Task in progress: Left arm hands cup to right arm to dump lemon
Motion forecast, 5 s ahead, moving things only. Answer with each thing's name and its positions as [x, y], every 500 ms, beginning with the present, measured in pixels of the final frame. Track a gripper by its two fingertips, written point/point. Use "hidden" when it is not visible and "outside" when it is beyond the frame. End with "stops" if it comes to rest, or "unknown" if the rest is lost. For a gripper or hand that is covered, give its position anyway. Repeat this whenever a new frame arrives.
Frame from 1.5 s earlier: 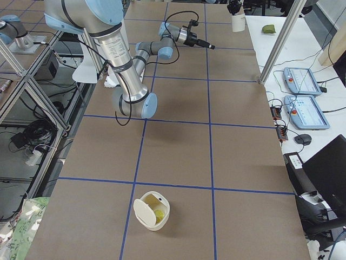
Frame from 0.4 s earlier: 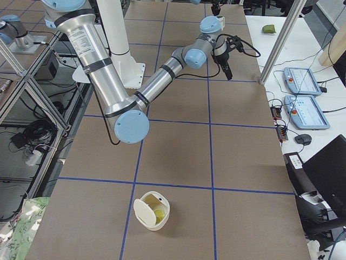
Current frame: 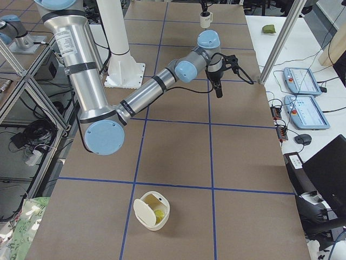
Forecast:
white mug: [205, 20] [199, 24] [193, 29] [189, 31] stops
robot's left gripper: [205, 18]/[205, 18] [195, 15]/[195, 16] [191, 25]/[191, 26] [187, 28]/[187, 28] [188, 24]/[186, 28] [194, 12]/[191, 18] [202, 4]/[199, 10] outside/[205, 0] outside outside/[195, 0] outside/[195, 1]
robot's right gripper: [216, 83]/[220, 97] [206, 102]/[209, 115] [197, 112]/[202, 127] [195, 113]/[199, 128] [193, 113]/[198, 129] [192, 116]/[196, 132] [192, 123]/[195, 140] [191, 140]/[193, 159] [185, 162]/[188, 182] [183, 165]/[185, 185] [183, 167]/[184, 187]

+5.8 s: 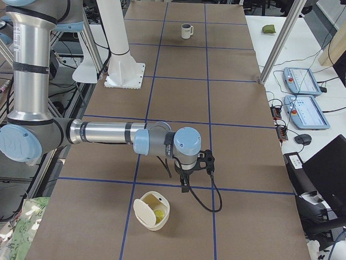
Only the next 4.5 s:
robot's right gripper: [183, 167]/[185, 187] [190, 161]/[192, 180] [191, 161]/[193, 180] [191, 160]/[193, 180] [192, 160]/[194, 179] [192, 161]/[192, 180] stops

